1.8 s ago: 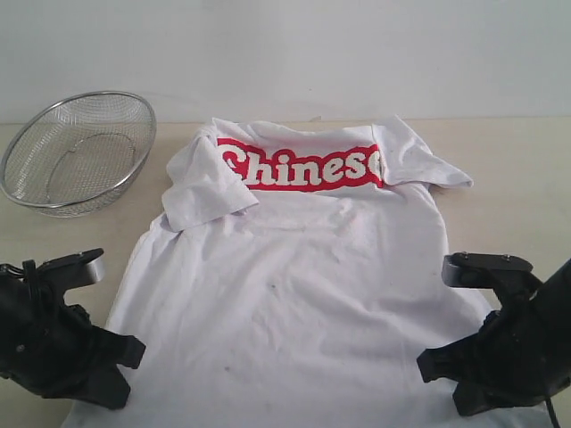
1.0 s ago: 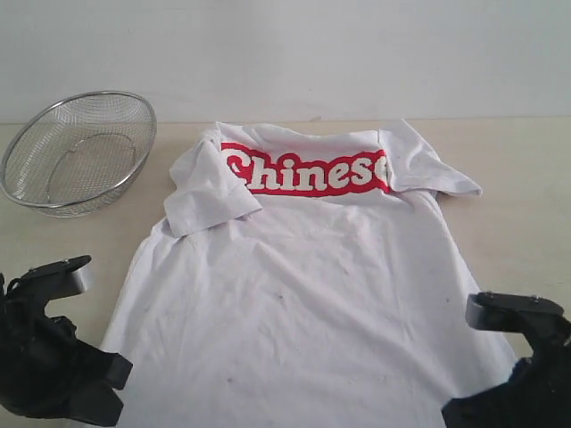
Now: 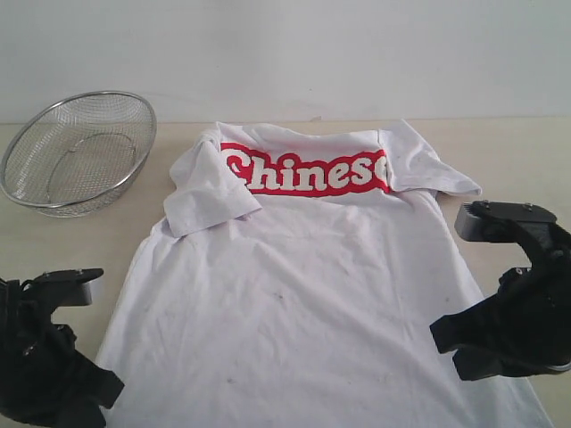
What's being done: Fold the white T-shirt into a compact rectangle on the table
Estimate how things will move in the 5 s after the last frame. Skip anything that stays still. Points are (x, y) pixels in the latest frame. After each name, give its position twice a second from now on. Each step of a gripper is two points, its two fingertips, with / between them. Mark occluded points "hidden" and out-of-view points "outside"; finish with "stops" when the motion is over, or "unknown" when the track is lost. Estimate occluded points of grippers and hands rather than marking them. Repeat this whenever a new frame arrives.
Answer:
robot's left gripper: outside (114, 424)/(117, 425) (122, 422)/(126, 422) outside (152, 312)/(155, 312) (167, 280)/(170, 280) (167, 280)/(170, 280) (167, 280)/(170, 280) (180, 250)/(183, 250) (183, 241)/(186, 241) (183, 241)/(186, 241)
robot's right gripper: (457, 370)/(458, 370) (457, 367)/(458, 366) (457, 366)/(458, 365) (457, 366)/(458, 365) (401, 208)/(432, 208) (369, 174)/(394, 175) (363, 180)/(387, 181) (372, 185)/(375, 185) (359, 187)/(389, 188) (381, 173)/(405, 175) (376, 177)/(398, 180)

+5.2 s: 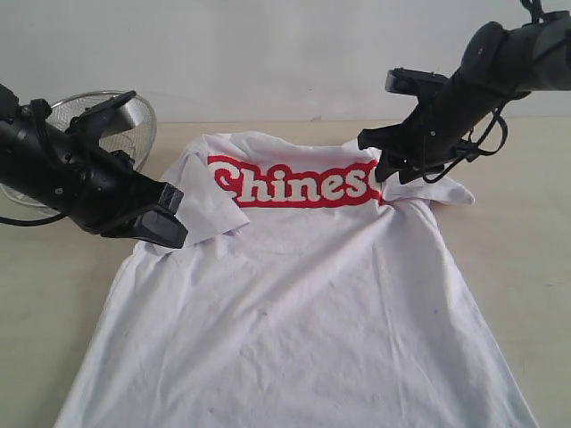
robot's left gripper: (183, 241)/(186, 241) (183, 241)/(186, 241) (183, 241)/(186, 241) (183, 241)/(186, 241) (183, 241)/(186, 241) (183, 241)/(186, 242) (183, 241)/(186, 242) (182, 240)/(185, 240) (181, 248)/(183, 248) (193, 310)/(196, 312) (174, 352)/(177, 353)
robot's right gripper: (376, 177)/(398, 180) (385, 188)/(387, 188) (403, 143)/(404, 143) (478, 105)/(479, 105) (429, 139)/(429, 139) (424, 169)/(425, 169) (465, 169)/(466, 169) (463, 132)/(464, 133) (384, 215)/(385, 215) (396, 313)/(397, 313) (408, 339)/(409, 339)

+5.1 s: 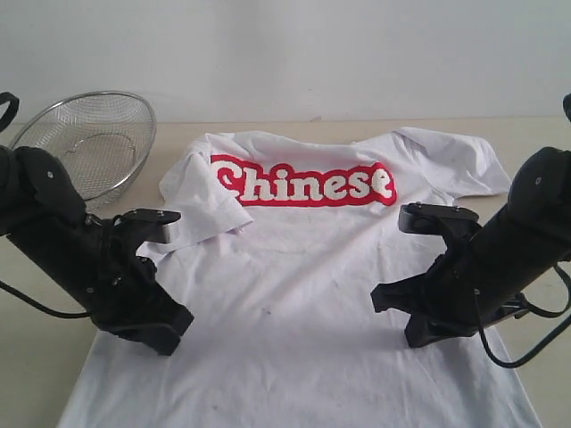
robot's left gripper: (174, 356)/(176, 357) (163, 399)/(166, 400) (166, 370)/(169, 371) (223, 151)/(226, 150) (237, 189)/(239, 189) (223, 212)/(226, 212) stops
robot's right gripper: (408, 342)/(409, 342) (417, 367)/(418, 367) (415, 321)/(417, 321) (366, 148)/(367, 148) (349, 168)/(350, 168) (359, 189)/(359, 189) (358, 167)/(359, 167) (331, 121)/(354, 124) (313, 145)/(338, 147) (321, 150)/(344, 149) (324, 163)/(341, 163)

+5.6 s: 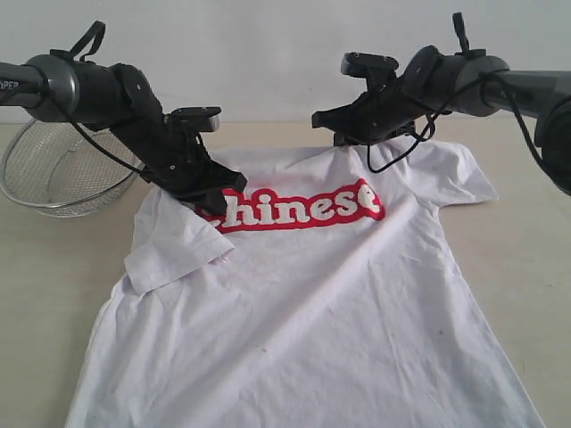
white T-shirt: (304, 300) (304, 298) (305, 298) (309, 298) (318, 297) stops
robot's left gripper: (222, 213)/(224, 213) (222, 213)/(224, 213) (222, 215)/(224, 215) (221, 215)/(224, 216) (221, 216)/(224, 216) (220, 217)/(223, 217) (215, 203)/(217, 204) (185, 158)/(188, 158) (155, 240)/(158, 241) (153, 231)/(156, 231) (154, 237)/(156, 238)
robot's right gripper: (337, 139)/(338, 139) (325, 127)/(363, 128) (396, 152)/(397, 152) (424, 162)/(426, 162) (438, 161)/(440, 162) (470, 160)/(472, 160) (489, 136)/(490, 136) (400, 166)/(401, 167) (366, 236)/(368, 236) stops

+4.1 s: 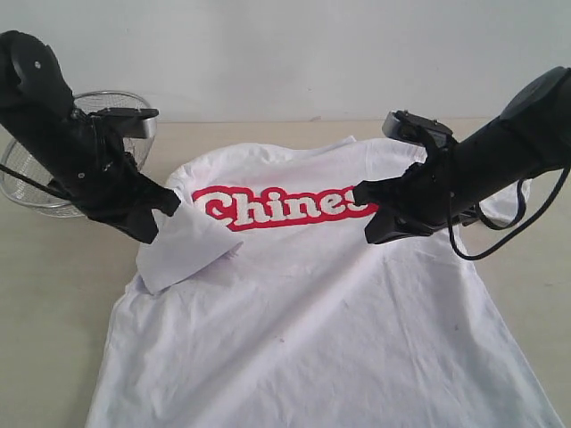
robot's left gripper: (151, 237)/(154, 238) (155, 232)/(158, 232) (145, 225)/(148, 226) (149, 230)/(151, 230) (149, 238)/(152, 238) (134, 222)/(137, 223) (138, 206)/(141, 206) (151, 229)/(154, 229) (129, 261)/(163, 258) (128, 260)/(161, 254) (134, 268)/(161, 263)

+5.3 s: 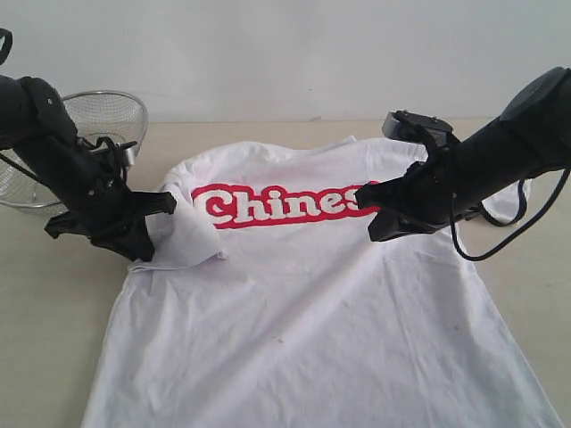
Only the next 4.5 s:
robot's left gripper: (147, 260)/(151, 259) (144, 228)/(148, 227) (144, 230)/(147, 229) (137, 235)/(154, 232) (144, 209)/(148, 209) (134, 163)/(137, 163) (131, 163)/(134, 163) (116, 163)/(120, 162) (113, 170)/(117, 169) (119, 168)/(122, 168)
robot's right gripper: (371, 235)/(372, 235) (371, 235)/(372, 235) (355, 279)/(357, 279) (356, 298)/(358, 298) (358, 300)/(359, 300) (367, 307)/(369, 307) (339, 253)/(340, 254) (236, 222)/(237, 222) (190, 242)/(191, 242) (166, 224)/(167, 224)

